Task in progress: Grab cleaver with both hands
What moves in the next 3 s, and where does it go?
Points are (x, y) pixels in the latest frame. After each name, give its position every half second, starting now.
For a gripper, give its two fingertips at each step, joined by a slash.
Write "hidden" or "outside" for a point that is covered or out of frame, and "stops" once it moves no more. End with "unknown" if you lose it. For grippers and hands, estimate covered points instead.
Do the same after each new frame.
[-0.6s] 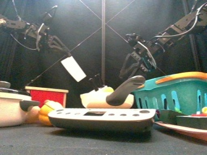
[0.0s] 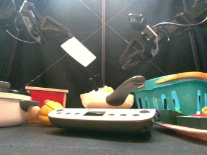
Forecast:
white toy cleaver with dark handle: (76, 49) (85, 47) (102, 49) (103, 47) (102, 51) (102, 55) (101, 57)
left gripper: (69, 31)/(67, 33) (76, 29)/(74, 31) (92, 31)/(89, 33) (93, 29)/(91, 32) (88, 38)/(86, 40) (83, 47)/(81, 48) (80, 52)/(78, 53)
right gripper: (120, 62)/(124, 68) (116, 38)/(116, 48) (114, 41)/(117, 50) (114, 54)/(116, 54) stops

